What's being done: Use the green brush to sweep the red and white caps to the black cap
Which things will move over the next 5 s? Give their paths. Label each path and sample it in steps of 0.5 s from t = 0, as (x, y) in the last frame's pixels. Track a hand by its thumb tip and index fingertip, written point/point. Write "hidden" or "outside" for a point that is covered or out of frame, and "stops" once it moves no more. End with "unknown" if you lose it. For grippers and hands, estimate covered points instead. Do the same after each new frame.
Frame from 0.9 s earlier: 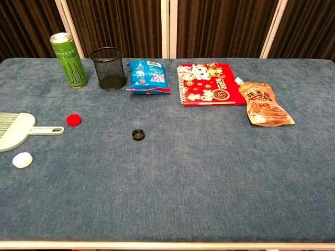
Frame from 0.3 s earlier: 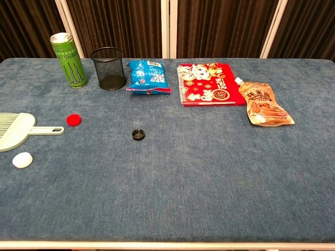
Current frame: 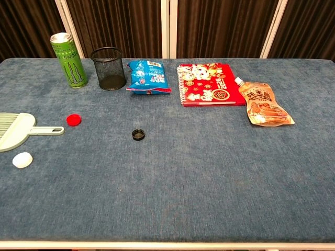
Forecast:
pale green brush: (15, 131) (15, 131) (15, 131) (15, 131) (15, 131) (16, 130) (12, 121) (5, 116) (12, 130) (40, 138) (71, 119)
left robot hand: outside outside (35, 130)/(49, 109) (35, 138)/(49, 119) (36, 138)/(48, 124) (38, 136)/(49, 124) (34, 117)/(39, 104) (24, 107)/(27, 92) (30, 118)/(32, 103) (60, 122)/(60, 107) (89, 102)/(87, 89)

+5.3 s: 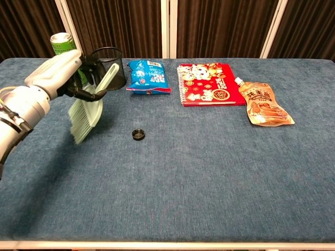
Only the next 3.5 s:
pale green brush: (89, 107) (81, 100) (83, 107) (113, 118) (112, 112) (66, 106) (53, 127) (53, 128)
red cap: hidden (85, 116) (93, 118) (116, 124) (133, 128) stops
white cap: hidden (87, 127) (92, 129) (111, 135) (129, 139) stops
left robot hand: (105, 92)/(104, 79) (96, 80)/(95, 67) (99, 89)/(100, 77) (130, 102)/(134, 88) (130, 100)/(134, 86) (88, 98)/(94, 83) (77, 123)/(95, 99) outside

